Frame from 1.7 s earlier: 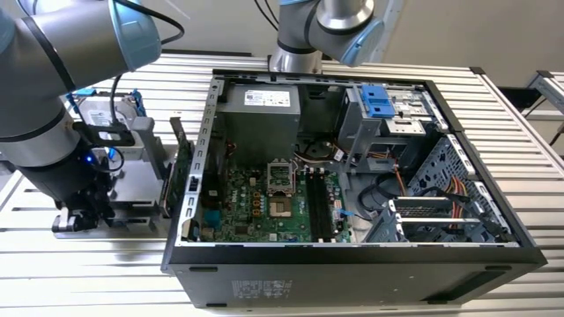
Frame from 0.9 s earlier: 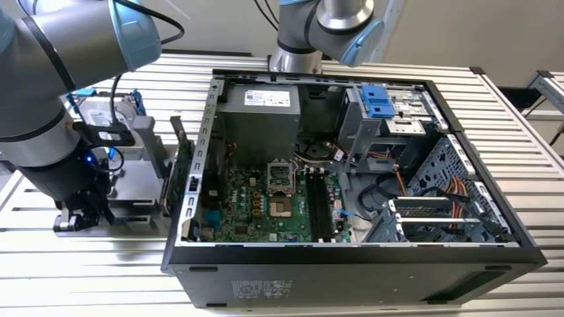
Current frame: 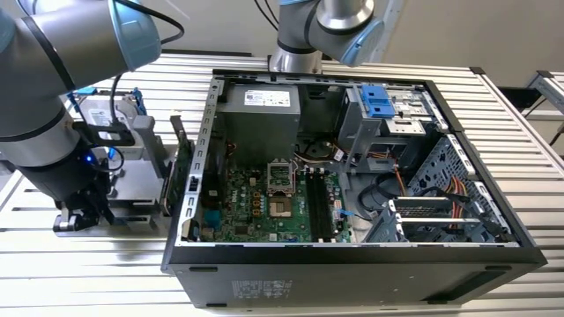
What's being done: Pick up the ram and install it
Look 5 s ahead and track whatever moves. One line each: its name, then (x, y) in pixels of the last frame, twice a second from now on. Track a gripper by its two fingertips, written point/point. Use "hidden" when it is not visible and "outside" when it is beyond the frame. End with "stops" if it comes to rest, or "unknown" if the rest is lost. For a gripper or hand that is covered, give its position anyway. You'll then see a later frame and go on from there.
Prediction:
RAM stick: (107, 219) (106, 219) (105, 218) (104, 216) (102, 214) (100, 212) (99, 211) (97, 210) (96, 208) (93, 206) (91, 204)
gripper: (107, 222)/(107, 222) (107, 221)/(107, 221) (105, 219)/(105, 219) (104, 217)/(104, 217) (103, 216)/(103, 216) (101, 214)/(101, 214) (100, 213)/(100, 213) (99, 211)/(99, 211) (97, 209)/(97, 209) (95, 207)/(95, 207) (94, 205)/(94, 205)

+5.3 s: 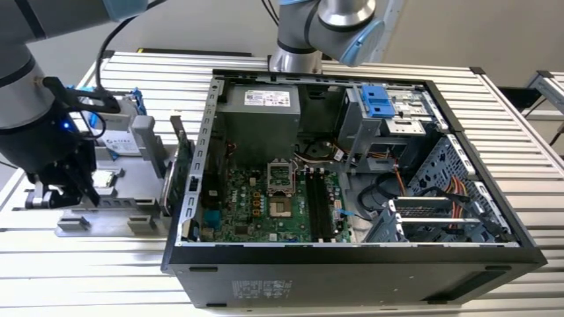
RAM stick: (90, 203) (89, 201) (87, 199) (85, 197) (82, 195) (81, 192) (79, 189) (77, 187) (75, 184) (74, 182) (73, 180)
gripper: (92, 204)/(92, 204) (91, 201)/(91, 201) (89, 199)/(89, 199) (87, 197)/(87, 197) (85, 195)/(85, 195) (83, 192)/(83, 192) (81, 189)/(81, 189) (79, 186)/(79, 186) (76, 183)/(76, 183) stops

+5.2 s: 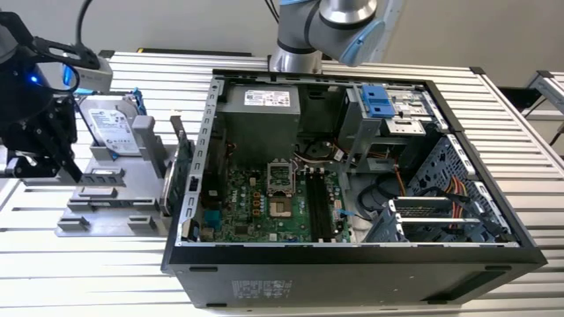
RAM stick: (72, 180) (70, 177) (69, 175) (67, 173) (64, 170) (61, 166) (58, 162) (55, 158) (54, 154) (52, 151) (50, 148)
gripper: (73, 179)/(73, 179) (72, 177)/(72, 177) (70, 175)/(70, 175) (67, 172)/(67, 172) (65, 169)/(65, 169) (62, 166)/(62, 166) (59, 161)/(59, 161) (56, 156)/(56, 156) (54, 151)/(54, 151) (52, 147)/(52, 147) (49, 144)/(49, 144)

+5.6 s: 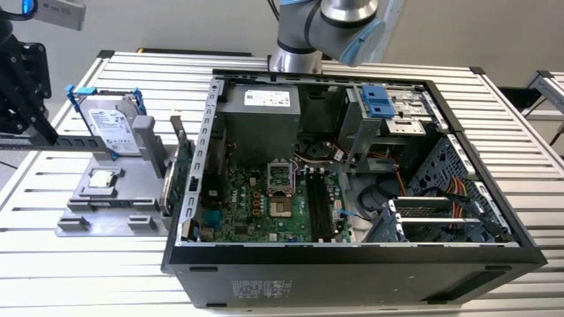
RAM stick: (48, 144) (50, 144) (52, 144) (55, 144) (57, 144) (61, 144) (67, 144) (73, 144) (80, 144) (87, 144) (95, 144)
gripper: (47, 142)/(47, 142) (48, 141)/(48, 141) (51, 142)/(51, 142) (54, 142)/(54, 142) (57, 142)/(57, 142) (62, 142)/(62, 142) (67, 142)/(67, 142) (74, 142)/(74, 142) (82, 142)/(82, 142) (89, 142)/(89, 142) (98, 142)/(98, 142)

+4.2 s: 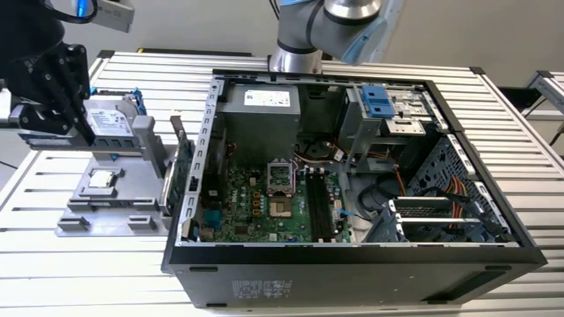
RAM stick: (83, 144) (90, 144) (99, 144) (107, 144) (116, 144) (124, 144) (130, 144) (137, 144) (143, 144) (153, 144) (164, 144)
gripper: (85, 142)/(85, 142) (93, 142)/(93, 142) (101, 142)/(101, 142) (110, 142)/(110, 142) (118, 142)/(118, 142) (127, 142)/(127, 142) (134, 142)/(134, 142) (140, 143)/(140, 143) (146, 143)/(146, 143) (164, 143)/(164, 143) (173, 143)/(173, 143)

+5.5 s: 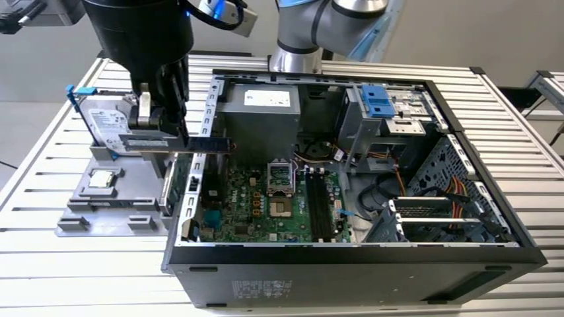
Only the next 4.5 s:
RAM stick: (176, 144) (184, 144) (192, 144) (199, 144) (208, 144) (215, 144) (222, 144) (228, 144) (235, 144) (242, 144)
gripper: (180, 143)/(180, 143) (188, 143)/(188, 143) (195, 143)/(195, 143) (203, 143)/(203, 143) (210, 143)/(210, 143) (217, 143)/(217, 143) (224, 144)/(224, 144) (230, 144)/(230, 144) (237, 144)/(237, 144) (245, 144)/(245, 144)

